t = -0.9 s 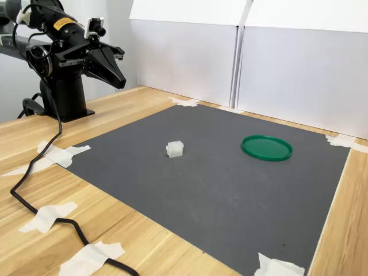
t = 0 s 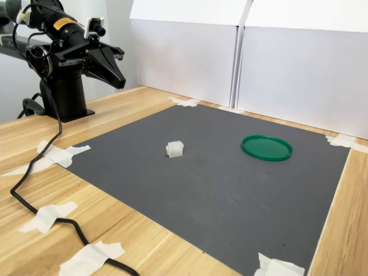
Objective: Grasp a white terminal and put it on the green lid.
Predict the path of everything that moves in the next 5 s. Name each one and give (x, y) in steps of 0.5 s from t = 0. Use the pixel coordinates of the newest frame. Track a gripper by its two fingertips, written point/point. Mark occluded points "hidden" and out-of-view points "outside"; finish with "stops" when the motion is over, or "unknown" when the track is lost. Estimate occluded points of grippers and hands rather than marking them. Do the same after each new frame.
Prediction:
gripper: (121, 86)/(121, 86) (124, 68)/(124, 68) (121, 66)/(121, 66) (138, 79)/(137, 79) (150, 98)/(147, 103) (158, 91)/(161, 95) (149, 109)/(155, 123) (161, 115)/(177, 129) (158, 128)/(175, 143) (161, 141)/(177, 158) (168, 144)/(179, 156)

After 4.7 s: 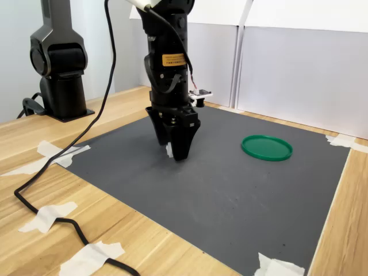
white terminal block: (175, 149) (175, 149) (175, 148) (203, 137) (238, 124) (259, 122) (261, 139) (262, 143) stops
gripper: (164, 143)/(180, 159) (167, 146)/(175, 155) (169, 149)/(172, 154) (180, 139)/(181, 141) (236, 101)/(239, 102) (263, 126)/(266, 128) (255, 136)/(264, 143) (265, 86)/(282, 88) (212, 35)/(212, 35) (155, 45)/(155, 45) (125, 67)/(125, 67)

